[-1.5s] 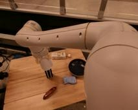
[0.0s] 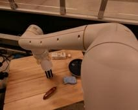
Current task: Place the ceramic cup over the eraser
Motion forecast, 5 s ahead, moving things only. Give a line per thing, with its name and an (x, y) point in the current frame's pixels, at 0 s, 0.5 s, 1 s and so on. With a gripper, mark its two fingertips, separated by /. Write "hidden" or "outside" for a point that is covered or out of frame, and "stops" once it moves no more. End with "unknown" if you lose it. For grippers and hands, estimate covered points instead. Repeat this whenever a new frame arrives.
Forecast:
white ceramic cup: (47, 65) (48, 65) (49, 65) (48, 67) (47, 68) (46, 69) (46, 71) (45, 72) (46, 74) (47, 75) (48, 76)
robot's right gripper: (46, 61)/(47, 61) (47, 60)/(49, 60) (48, 61)/(50, 60) (48, 61)/(50, 61) (49, 65)/(50, 64) (46, 66)/(49, 66) (48, 68)/(50, 67) (46, 68)/(48, 68) (48, 70)/(51, 69) (49, 71)/(51, 71) (48, 72)/(51, 71)

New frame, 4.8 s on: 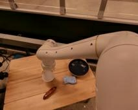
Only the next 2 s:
robot's right gripper: (48, 72)/(51, 71) (49, 73)/(52, 72) (47, 73)/(52, 72) (40, 73)/(54, 68) (42, 73)/(54, 69)

